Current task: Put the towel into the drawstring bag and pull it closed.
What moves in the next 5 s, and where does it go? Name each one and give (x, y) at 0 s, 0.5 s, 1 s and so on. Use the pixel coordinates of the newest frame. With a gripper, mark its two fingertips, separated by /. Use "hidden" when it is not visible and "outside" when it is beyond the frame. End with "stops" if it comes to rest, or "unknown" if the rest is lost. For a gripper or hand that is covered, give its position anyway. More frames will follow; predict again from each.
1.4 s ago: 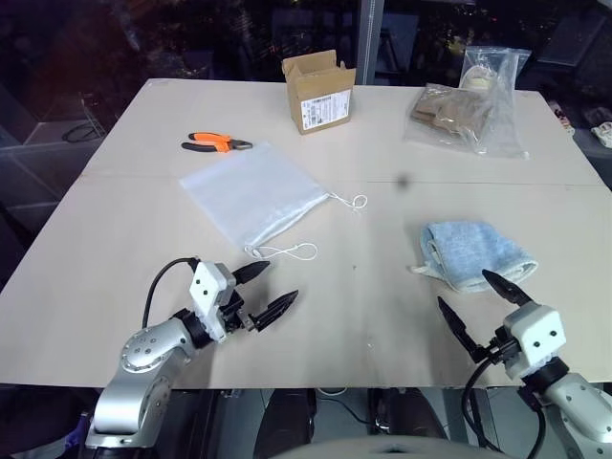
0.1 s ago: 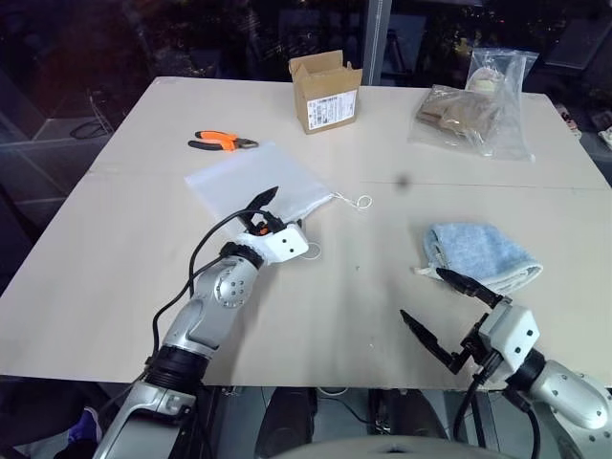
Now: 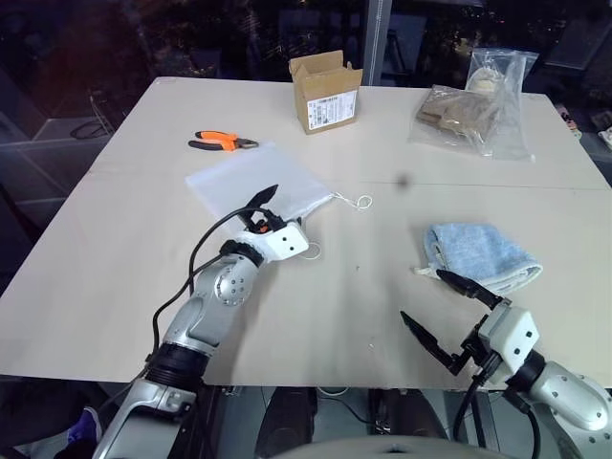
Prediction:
white mesh drawstring bag: (260, 195) (280, 199) (299, 202) (314, 205) (323, 205) (332, 206) (335, 201) (334, 196) (333, 191) (324, 185) (303, 159)
light blue towel: (479, 256) (479, 256) (479, 256) (470, 256) (427, 256) (384, 255) (373, 248) (370, 245) (367, 241) (354, 236) (337, 208)
left gripper: (278, 185)/(294, 222) (299, 194)/(309, 219) (320, 204)/(324, 215) (340, 213)/(340, 215) (348, 219)/(348, 221) (357, 225)/(357, 228) (356, 223)/(356, 226) (357, 222)/(357, 224) (359, 220)/(359, 222) (348, 223)/(348, 225) (359, 232)/(359, 235)
right gripper: (400, 311)/(436, 271) (423, 280)/(463, 248) (445, 248)/(489, 226) (460, 225)/(502, 211) (422, 235)/(446, 226) (383, 245)/(391, 240) (369, 239)/(376, 236) (365, 236)/(371, 233) (361, 232)/(366, 231) (350, 235)/(355, 233) (339, 221)/(344, 218)

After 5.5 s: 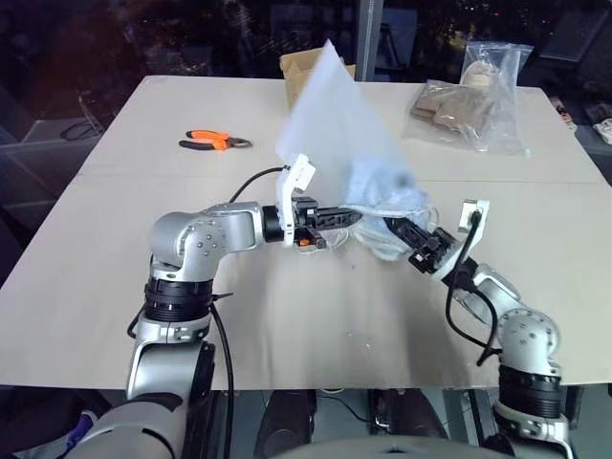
white mesh drawstring bag: (346, 151) (368, 214) (336, 200) (338, 203) (335, 218) (328, 194) (317, 185) (291, 188) (286, 188) (291, 204) (297, 218)
light blue towel: (385, 208) (397, 258) (370, 242) (371, 246) (373, 252) (354, 241) (350, 220) (320, 212) (311, 206) (302, 215) (301, 216)
left gripper: (362, 214)/(362, 216) (394, 238)/(394, 240) (376, 250)/(376, 252) (361, 230)/(361, 232) (350, 224)/(350, 226) (348, 221)/(348, 223) (348, 221)/(348, 224) (357, 233)/(357, 236) (355, 240)/(355, 243) (346, 238)/(346, 240) (324, 219)/(324, 221)
right gripper: (382, 215)/(387, 213) (392, 256)/(398, 255) (368, 249)/(373, 246) (366, 248)/(371, 247) (367, 265)/(394, 241) (340, 258)/(362, 240) (343, 234)/(361, 224) (326, 230)/(334, 225) (325, 230)/(331, 225) (315, 241)/(326, 230) (329, 246)/(352, 220)

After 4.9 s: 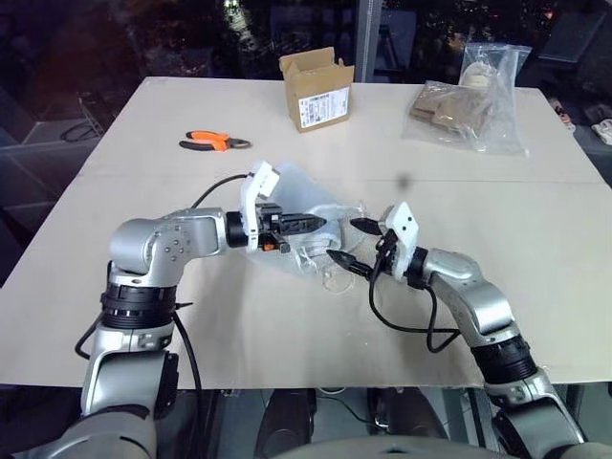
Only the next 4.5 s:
white mesh drawstring bag: (298, 219) (293, 214) (288, 207) (281, 192) (283, 183) (288, 174) (284, 123) (309, 130) (333, 137) (348, 144)
light blue towel: (303, 217) (295, 213) (288, 208) (281, 195) (283, 186) (288, 176) (286, 136) (311, 144) (335, 152) (349, 160)
left gripper: (327, 221)/(327, 223) (313, 213)/(313, 214) (297, 205)/(299, 208) (258, 204)/(266, 212) (242, 217)/(258, 228) (215, 189)/(226, 197) (138, 92)/(141, 95) (190, 133)/(193, 136) (243, 174)/(244, 177) (295, 201)/(295, 204)
right gripper: (326, 251)/(350, 221) (340, 230)/(358, 214) (349, 218)/(357, 212) (359, 203)/(365, 200) (364, 194)/(368, 193) (381, 167)/(385, 165) (419, 92)/(423, 90) (423, 147)/(427, 145) (426, 202)/(430, 199) (415, 232)/(420, 229)

